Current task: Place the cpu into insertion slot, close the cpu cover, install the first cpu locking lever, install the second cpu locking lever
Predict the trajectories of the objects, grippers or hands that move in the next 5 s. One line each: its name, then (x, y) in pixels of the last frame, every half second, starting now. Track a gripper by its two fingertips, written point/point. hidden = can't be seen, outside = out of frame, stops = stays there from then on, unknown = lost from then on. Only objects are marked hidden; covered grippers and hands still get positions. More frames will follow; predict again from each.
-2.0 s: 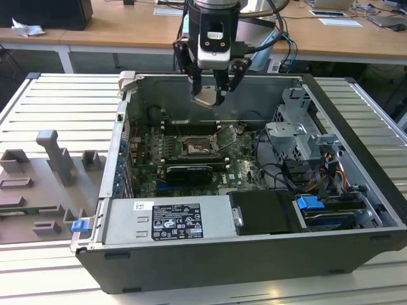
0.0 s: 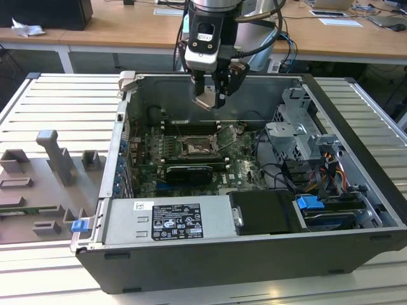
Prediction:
silver square CPU: (208, 100) (208, 101) (208, 102) (207, 104) (207, 105) (207, 106) (207, 107) (207, 108) stops
gripper: (217, 108)/(201, 98) (217, 110)/(201, 100) (217, 111)/(200, 101) (217, 112)/(200, 102) (217, 113)/(200, 103) (217, 114)/(200, 103) (217, 114)/(201, 104) (217, 116)/(201, 105) stops

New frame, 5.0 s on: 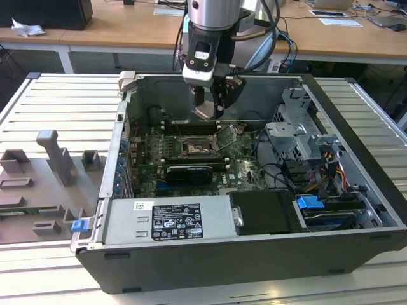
silver square CPU: (207, 111) (207, 111) (207, 112) (206, 113) (206, 114) (206, 115) (206, 116) (206, 117) stops
gripper: (216, 119)/(200, 108) (216, 119)/(200, 109) (216, 120)/(200, 110) (216, 121)/(200, 110) (216, 122)/(200, 111) (216, 122)/(200, 112) (216, 123)/(200, 113) (216, 124)/(200, 114) stops

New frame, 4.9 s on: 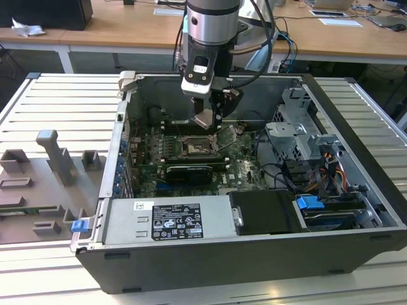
silver square CPU: (205, 119) (205, 120) (205, 121) (204, 122) (204, 122) (204, 124) (203, 125) (203, 127) (202, 129) (202, 131) (201, 133)
gripper: (215, 127)/(200, 116) (215, 128)/(200, 117) (214, 128)/(200, 118) (214, 129)/(199, 119) (214, 130)/(199, 120) (214, 132)/(200, 121) (213, 134)/(201, 122) (212, 136)/(201, 124) (210, 138)/(199, 126) (209, 141)/(199, 128) (208, 142)/(200, 129)

